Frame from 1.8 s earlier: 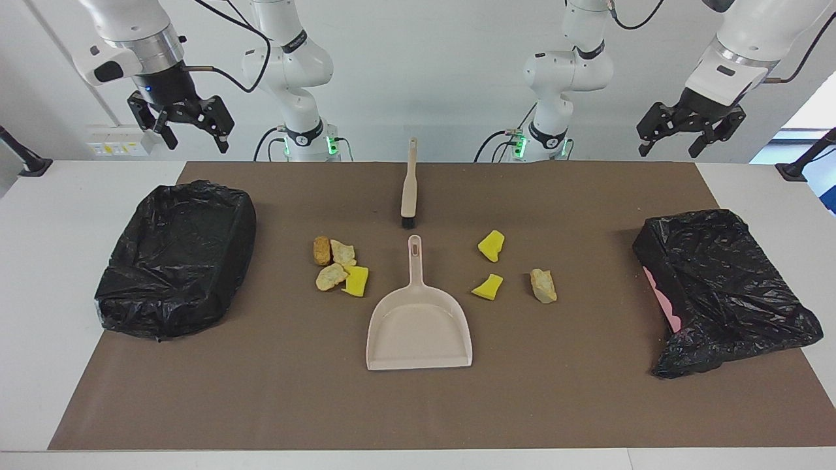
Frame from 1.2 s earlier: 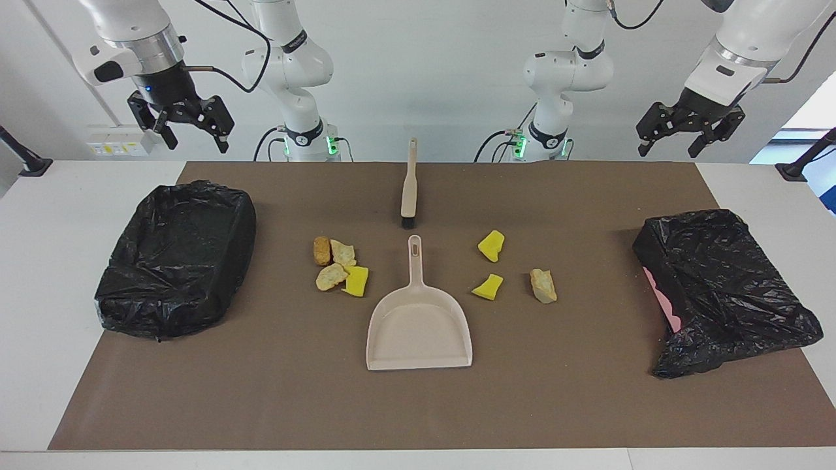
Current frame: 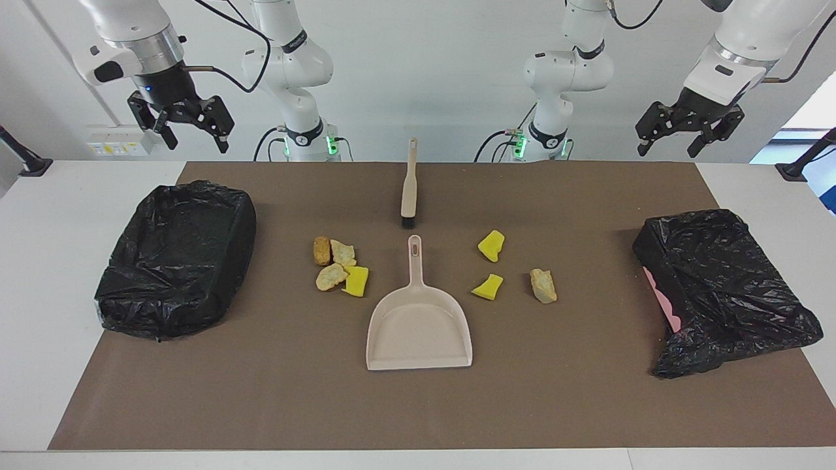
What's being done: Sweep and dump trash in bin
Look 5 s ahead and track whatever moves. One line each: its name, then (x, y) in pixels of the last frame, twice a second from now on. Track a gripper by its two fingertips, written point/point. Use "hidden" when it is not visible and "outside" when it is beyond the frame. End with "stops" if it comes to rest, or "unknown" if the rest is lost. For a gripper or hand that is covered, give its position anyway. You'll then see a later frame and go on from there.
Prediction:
robot's left gripper: (644, 152)/(691, 153) (643, 152)/(690, 153) (642, 152)/(689, 153) (628, 151)/(675, 153) (612, 147)/(659, 151) (579, 143)/(625, 149) (508, 158)/(550, 162) (452, 163)/(490, 166) (411, 162)/(443, 165) (404, 163)/(435, 167) (401, 159)/(431, 163)

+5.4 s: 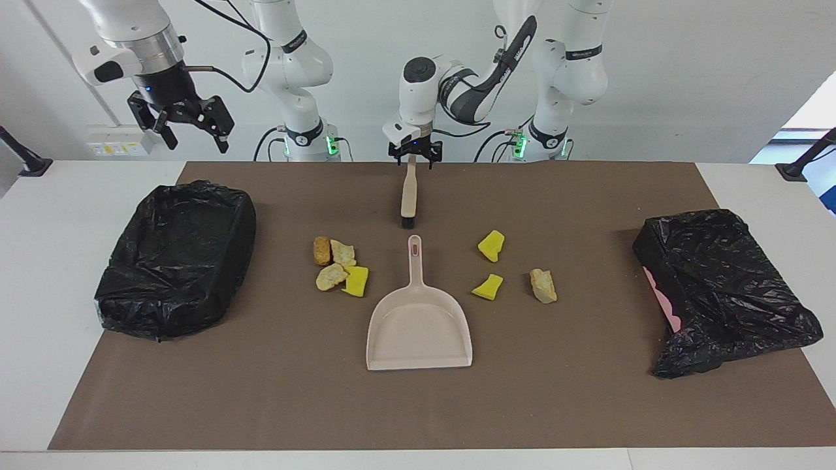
beige hand brush: (410, 189) (411, 190) (424, 201) (463, 231) (500, 248) (510, 266) (499, 286) (493, 292) (489, 290) (491, 269) (509, 259)
notched yellow sponge piece: (491, 245) (491, 245) (491, 245) (491, 245) (512, 247) (517, 250) stops
yellow sponge wedge: (487, 287) (487, 287) (487, 287) (487, 287) (499, 291) (501, 295) (504, 295) (504, 295) (504, 295) (507, 280) (517, 274)
robot's left gripper: (399, 163)/(428, 167) (408, 168)/(419, 169) (418, 175)/(427, 176) (452, 204)/(461, 204) (485, 219)/(494, 218) (492, 230)/(502, 229) (478, 264)/(487, 263) (470, 265)/(479, 264) (469, 264)/(477, 262) (472, 242)/(480, 240) (491, 233)/(499, 230)
robot's right gripper: (176, 146)/(223, 150) (176, 146)/(223, 150) (176, 146)/(223, 150) (176, 146)/(223, 150) (176, 146)/(223, 150) (176, 146)/(223, 150) (176, 146)/(223, 150) (176, 146)/(223, 150) (184, 147)/(231, 151) (235, 184)/(279, 186) (314, 231)/(354, 235)

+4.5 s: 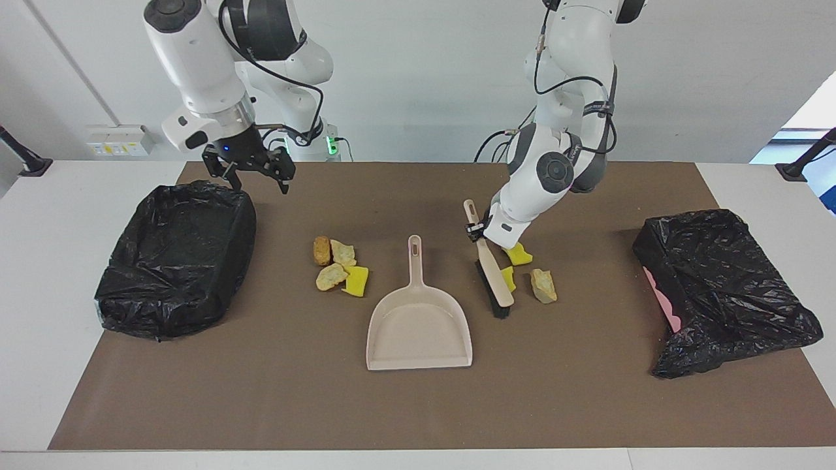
beige hand brush: (491, 268) (511, 258) (538, 253) (571, 250) (579, 251) (578, 251) (573, 249) (565, 249) (555, 250) (541, 250) (505, 243)
beige dustpan: (418, 320) (418, 320) (418, 320) (418, 320) (419, 321) (417, 323) (416, 317) (421, 292) (429, 265) (438, 255) (440, 255)
notched yellow sponge piece: (517, 253) (520, 249) (517, 248) (518, 248) (519, 248) (519, 248) (519, 248) (519, 248) (519, 248) (510, 247) (478, 242)
yellow sponge wedge: (507, 279) (517, 274) (512, 277) (512, 277) (512, 277) (512, 277) (512, 277) (512, 277) (512, 277) (504, 274) (471, 266)
large bread chunk: (543, 285) (543, 285) (543, 285) (543, 285) (543, 285) (543, 285) (543, 285) (543, 285) (543, 285) (531, 283) (492, 276)
robot's left gripper: (473, 241)/(481, 239) (492, 232)/(501, 230) (517, 225)/(526, 223) (552, 221)/(561, 219) (565, 225)/(574, 223) (562, 224)/(570, 222) (558, 223)/(567, 222) (545, 225)/(553, 222) (535, 227)/(544, 225) (531, 227)/(540, 225) (486, 214)/(495, 214)
robot's right gripper: (239, 188)/(283, 190) (320, 234)/(360, 237) (373, 258)/(410, 261) (392, 259)/(428, 260) (397, 260)/(424, 261) (403, 263)/(415, 263) (388, 267)/(400, 264) (369, 252)/(377, 242) (371, 246)/(375, 236) (384, 241)/(386, 231) (387, 242)/(390, 232)

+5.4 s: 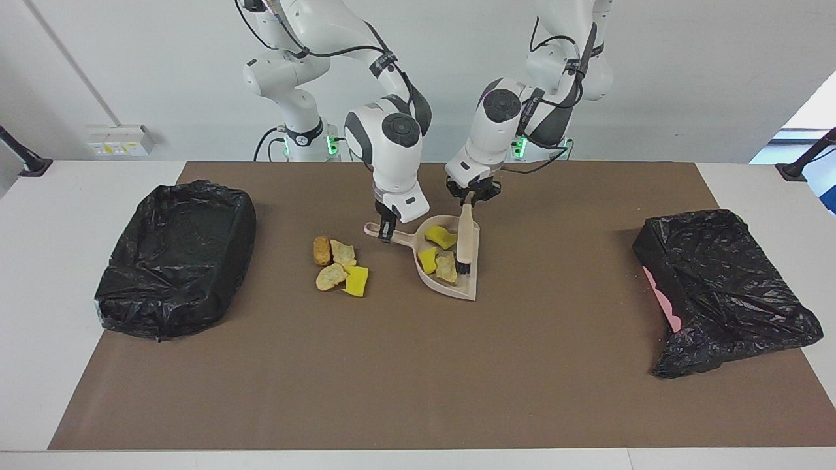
beige hand brush: (465, 232) (479, 226) (475, 217) (450, 191) (436, 181) stops
beige dustpan: (440, 255) (428, 257) (383, 242) (266, 222) (162, 202) (136, 203) (132, 202) (130, 193) (151, 187) (225, 206) (293, 221)
notched yellow sponge piece: (440, 236) (429, 239) (388, 222) (281, 201) (184, 185) (175, 200) (194, 221) stops
yellow sponge wedge: (428, 260) (413, 262) (364, 244) (248, 225) (145, 202) (141, 210) (158, 219) (173, 226) (187, 245) stops
large bread chunk: (447, 266) (441, 276) (391, 261) (272, 239) (167, 219) (167, 233) (199, 252) (206, 256) stops
robot's left gripper: (462, 204)/(471, 205) (470, 199)/(479, 198) (462, 191)/(471, 189) (439, 167)/(447, 167) (426, 159)/(434, 159) (427, 162)/(435, 161) (418, 165)/(442, 164) (446, 196)/(481, 196) (502, 188)/(544, 192) (601, 160)/(649, 164) (643, 159)/(690, 161)
robot's right gripper: (387, 242)/(389, 232) (371, 242)/(374, 232) (317, 214)/(324, 204) (195, 189)/(205, 179) (84, 161)/(96, 152) (58, 166)/(68, 155) (53, 170)/(60, 158) (58, 159)/(62, 146) (76, 150)/(81, 137) (167, 147)/(177, 139) (257, 158)/(271, 155)

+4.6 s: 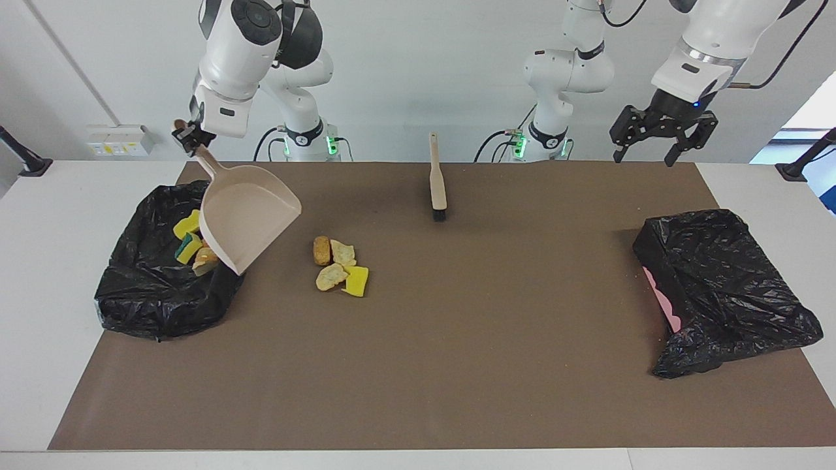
beige dustpan: (244, 211) (308, 226) (379, 269) (420, 302) (439, 312) (447, 316) stops
robot's left gripper: (618, 159)/(665, 162) (643, 158)/(690, 160) (643, 150)/(691, 152) (640, 148)/(688, 151) (642, 145)/(689, 148) (640, 138)/(687, 142) (640, 139)/(687, 142) (625, 158)/(673, 163) (558, 207)/(603, 217) (490, 234)/(530, 244) (440, 259)/(476, 266)
robot's right gripper: (187, 152)/(199, 145) (278, 159)/(292, 156) (370, 201)/(384, 201) (417, 239)/(431, 239) (437, 255)/(450, 254) (432, 256)/(461, 257) (425, 225)/(463, 225) (419, 167)/(454, 166) (421, 151)/(451, 150) (419, 155)/(448, 154) (430, 157)/(440, 157)

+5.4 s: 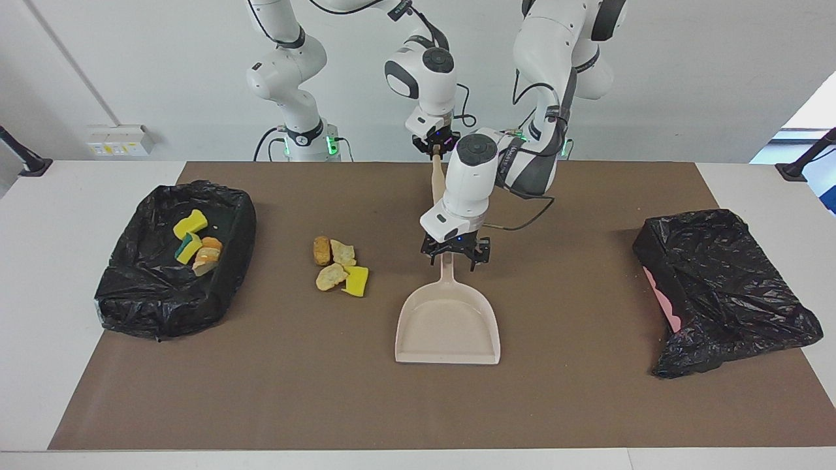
beige hand brush: (438, 181) (393, 186) (315, 215) (296, 228) (319, 236) (317, 232) (328, 242) (352, 250) (401, 243) (413, 227) (388, 192)
beige dustpan: (447, 316) (447, 316) (446, 318) (456, 320) (452, 301) (445, 271) (442, 259) (441, 255) (444, 257) (457, 262) (482, 268)
brown bread crust piece: (321, 249) (321, 249) (321, 249) (321, 249) (336, 248) (343, 248) (349, 248) (367, 247) (417, 243) (438, 243) (464, 247)
pale bread piece: (342, 253) (342, 253) (342, 253) (342, 253) (355, 253) (362, 253) (368, 253) (386, 252) (437, 247) (464, 250) (490, 255)
oval pale bread piece: (332, 277) (332, 277) (332, 277) (332, 277) (338, 279) (345, 279) (354, 278) (374, 276) (421, 271) (442, 271) (464, 277)
square yellow sponge piece: (355, 281) (355, 281) (355, 281) (355, 281) (362, 284) (369, 287) (377, 285) (394, 282) (439, 279) (465, 278) (490, 285)
robot's left gripper: (434, 263)/(470, 269) (438, 269)/(464, 272) (446, 271)/(458, 273) (473, 272)/(484, 276) (486, 263)/(494, 271) (487, 247)/(491, 256) (477, 232)/(480, 241) (480, 233)/(484, 243) (484, 235)/(488, 244) (496, 240)/(500, 250) (526, 245)/(530, 255)
robot's right gripper: (432, 159)/(440, 158) (385, 157)/(394, 157) (312, 183)/(322, 184) (290, 193)/(300, 193) (312, 204)/(322, 204) (318, 195)/(328, 194) (301, 205)/(311, 205) (346, 222)/(355, 221) (396, 212)/(405, 210) (398, 194)/(407, 192) (385, 158)/(395, 158)

